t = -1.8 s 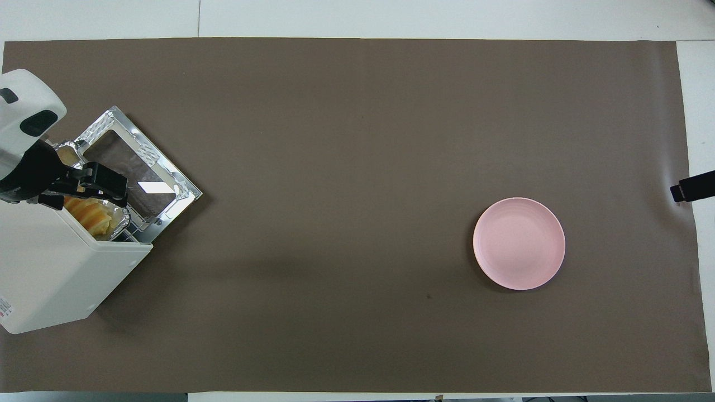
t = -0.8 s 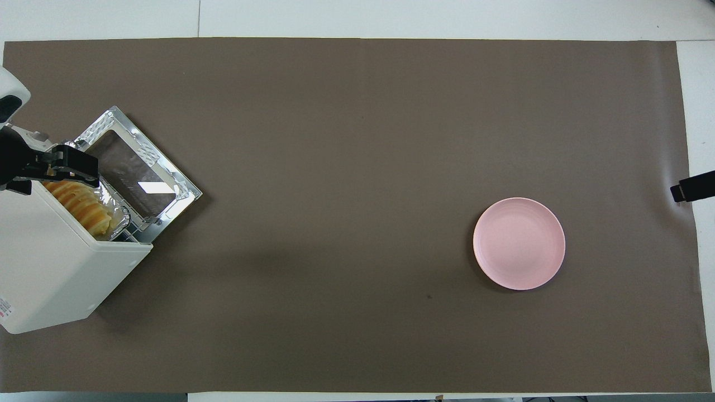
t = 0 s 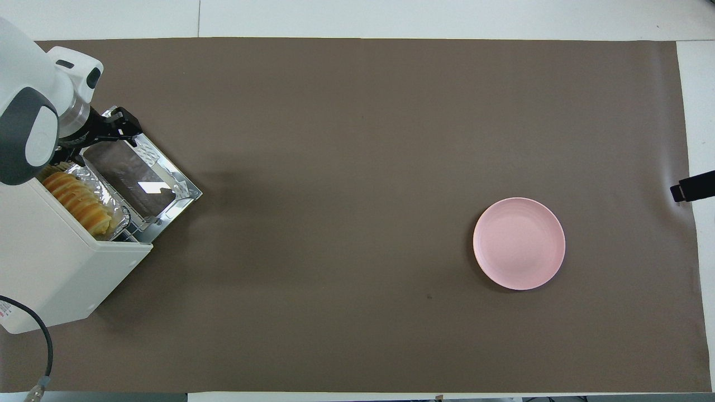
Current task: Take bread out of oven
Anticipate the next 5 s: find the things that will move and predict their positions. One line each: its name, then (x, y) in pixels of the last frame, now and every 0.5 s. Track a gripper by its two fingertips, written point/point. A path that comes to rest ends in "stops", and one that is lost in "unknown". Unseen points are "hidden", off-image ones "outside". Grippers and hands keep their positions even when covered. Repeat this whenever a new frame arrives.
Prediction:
aluminium foil tray: (82, 201) (82, 201) (94, 195) (138, 159) (292, 152) (325, 171) (330, 178) stops
golden ridged bread: (79, 203) (80, 203) (92, 198) (140, 156) (291, 147) (320, 168) (325, 177) stops
robot's left gripper: (128, 140)/(80, 158) (138, 164)/(95, 182) (123, 181)/(111, 186) (165, 139)/(164, 139) (333, 163)/(333, 163) (347, 171)/(347, 171) (356, 178)/(351, 178) (333, 144)/(290, 150) (141, 145)/(79, 153) (109, 193)/(44, 201) (110, 201)/(46, 207)
robot's right gripper: outside/(678, 193) outside/(678, 193) outside/(678, 193) outside/(678, 193) outside/(678, 193) outside/(678, 195) outside/(661, 197) (668, 188)/(606, 201) (549, 186)/(493, 190) (420, 190)/(375, 187) (393, 178)/(354, 175)

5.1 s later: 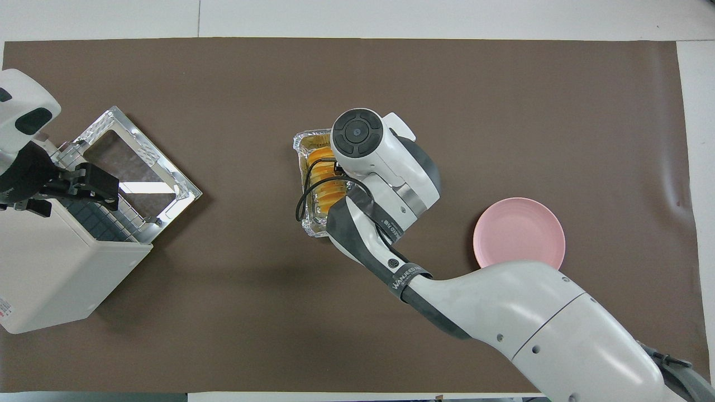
aluminium foil tray: (332, 182) (335, 181) (337, 181) (426, 131) (474, 120) (492, 118) stops
golden ridged bread: (327, 182) (329, 182) (333, 181) (422, 133) (466, 122) (480, 121) (480, 121) (480, 121) (480, 121) (481, 120) (489, 119)
robot's right gripper: (392, 176)/(354, 173) (374, 168)/(362, 168) (378, 161)/(377, 161) (466, 113)/(465, 113) (507, 101)/(506, 101) (512, 100)/(511, 100) (533, 100)/(509, 103) (517, 103)/(477, 112) (502, 112)/(464, 120) (493, 116)/(472, 120) (494, 119)/(489, 120)

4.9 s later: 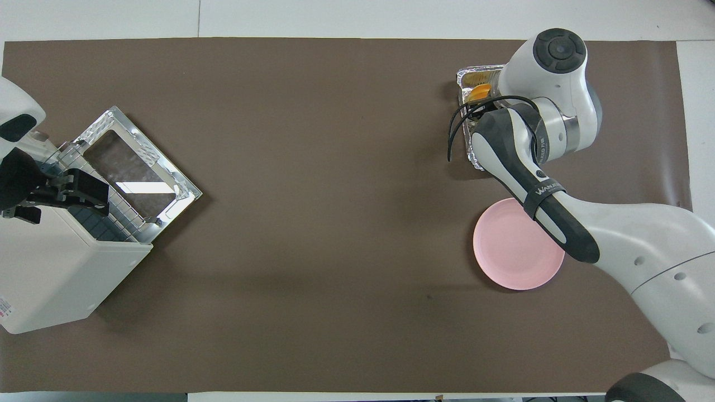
golden ridged bread: (487, 118) (503, 123) (516, 165) (507, 217) (511, 246) (507, 248) stops
robot's right gripper: (492, 117)/(486, 119) (512, 115)/(507, 116) (516, 169)/(510, 170) (507, 227)/(502, 228) (512, 247)/(507, 248) (517, 248)/(501, 250) (555, 218)/(509, 224) (627, 185)/(572, 196) (713, 186)/(649, 198) (713, 182)/(650, 194) outside/(659, 191)

